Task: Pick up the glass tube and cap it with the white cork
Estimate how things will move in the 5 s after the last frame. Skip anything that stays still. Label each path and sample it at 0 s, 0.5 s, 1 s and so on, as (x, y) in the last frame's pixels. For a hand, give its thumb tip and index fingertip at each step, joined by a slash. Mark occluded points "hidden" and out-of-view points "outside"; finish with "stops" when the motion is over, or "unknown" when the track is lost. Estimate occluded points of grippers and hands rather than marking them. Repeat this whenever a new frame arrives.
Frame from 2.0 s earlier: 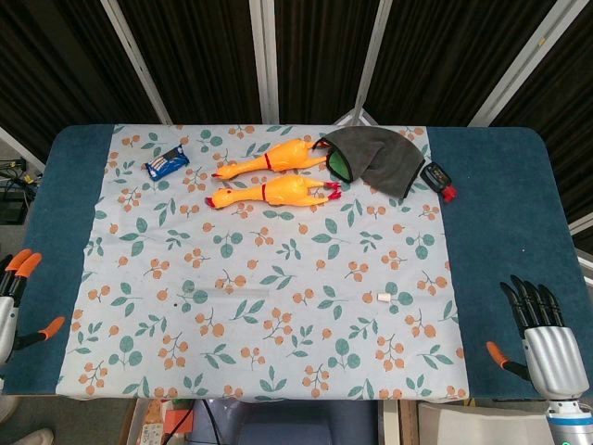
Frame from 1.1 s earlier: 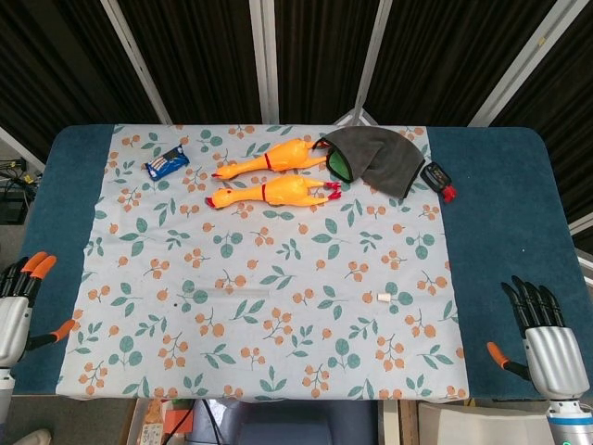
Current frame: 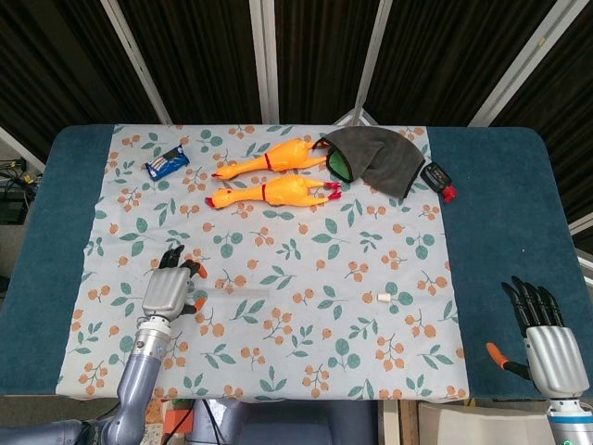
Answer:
clear glass tube: (233, 293) (233, 293) (233, 293) (233, 293) (232, 292) (233, 293) (243, 274) (246, 265) (236, 259) (222, 251) (220, 243)
left robot hand: (204, 299)/(205, 276) (218, 297)/(219, 279) (226, 297)/(226, 284) (226, 297)/(226, 285) (224, 296)/(224, 285) (224, 297)/(225, 286) (234, 282)/(233, 269) (233, 275)/(231, 262) (223, 268)/(223, 255) (212, 257)/(213, 245) (207, 251)/(208, 239)
right robot hand: (487, 344)/(503, 284) (490, 344)/(506, 284) (490, 344)/(506, 284) (490, 344)/(506, 284) (489, 345)/(506, 284) (489, 345)/(506, 285) (490, 345)/(507, 285) (486, 344)/(501, 283) (460, 337)/(461, 284) (407, 326)/(399, 289) (383, 314)/(377, 285)

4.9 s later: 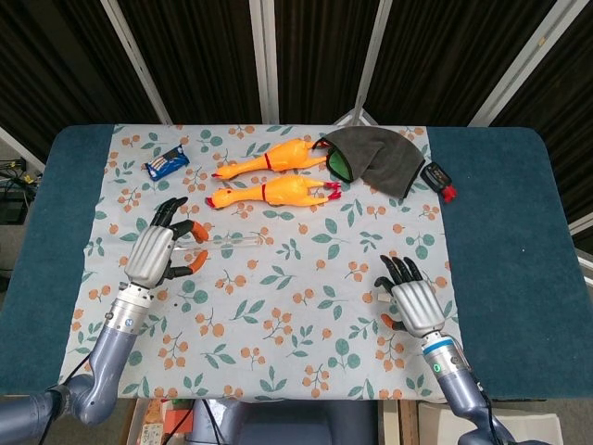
clear glass tube: (220, 244) (222, 241) (227, 242) (231, 241) (231, 242) (239, 241) (257, 233) (269, 233) (268, 228) (272, 228) (276, 231)
white cork: (384, 298) (384, 298) (384, 298) (384, 298) (383, 298) (386, 281) (400, 242) (389, 220) (361, 218) (341, 220) (333, 222)
left robot hand: (206, 251)/(207, 239) (210, 249)/(211, 236) (214, 249)/(215, 237) (216, 248)/(217, 236) (218, 249)/(219, 237) (228, 248)/(228, 236) (249, 242)/(249, 229) (263, 242)/(263, 229) (261, 237)/(260, 225) (264, 237)/(264, 226) (270, 240)/(269, 228)
right robot hand: (383, 315)/(376, 285) (386, 310)/(383, 286) (386, 307)/(385, 288) (386, 304)/(386, 291) (386, 304)/(387, 292) (389, 288)/(391, 276) (404, 249)/(406, 237) (394, 227)/(395, 215) (367, 223)/(364, 211) (348, 225)/(342, 212) (341, 227)/(335, 214)

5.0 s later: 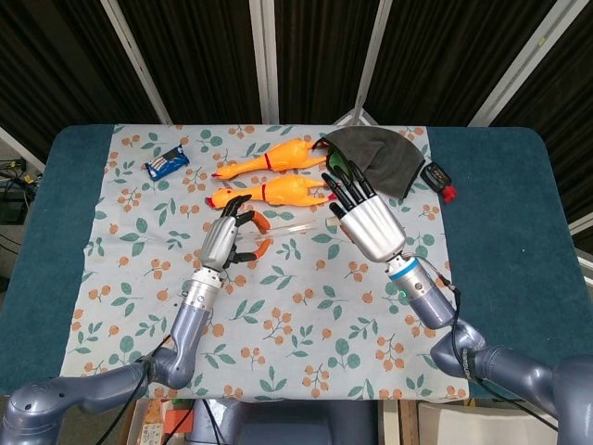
clear glass tube: (276, 231) (280, 232) (282, 233) (284, 234) (284, 235) (285, 236) (285, 237) (286, 238) (286, 238) (283, 237) (275, 248)
white cork: (333, 222) (333, 222) (332, 225) (331, 227) (330, 229) (329, 230) (329, 232) (328, 234) (328, 233) (325, 227) (317, 240)
left robot hand: (270, 240)/(269, 228) (272, 241)/(271, 229) (273, 242)/(273, 230) (275, 243)/(275, 231) (276, 243)/(276, 232) (278, 245)/(277, 233) (279, 245)/(279, 234) (280, 245)/(280, 234) (279, 245)/(279, 233) (277, 246)/(276, 234) (269, 256)/(268, 244)
right robot hand: (341, 227)/(335, 214) (340, 228)/(334, 215) (340, 231)/(333, 217) (339, 233)/(332, 219) (338, 235)/(331, 221) (337, 235)/(330, 222) (337, 237)/(329, 222) (337, 239)/(328, 224) (337, 240)/(325, 220) (345, 238)/(318, 197) (360, 235)/(334, 194)

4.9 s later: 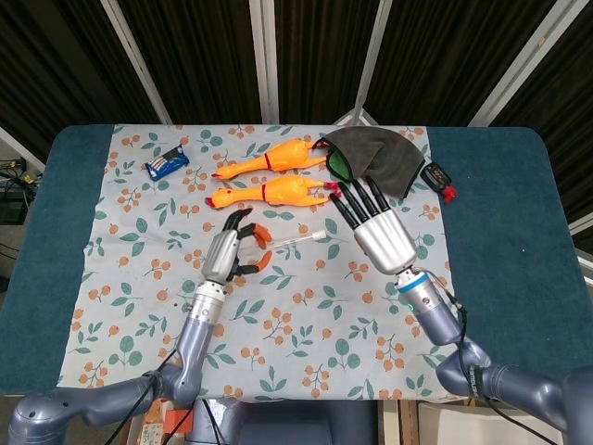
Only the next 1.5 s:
clear glass tube: (276, 244) (271, 262) (256, 271) (245, 275)
white cork: (319, 235) (310, 256) (294, 264) (283, 273)
left robot hand: (271, 252)/(270, 240) (263, 269)/(263, 258) (249, 277)/(250, 265) (237, 283)/(237, 272)
right robot hand: (358, 235)/(331, 196) (368, 233)/(346, 189) (372, 233)/(351, 191) (372, 237)/(351, 195)

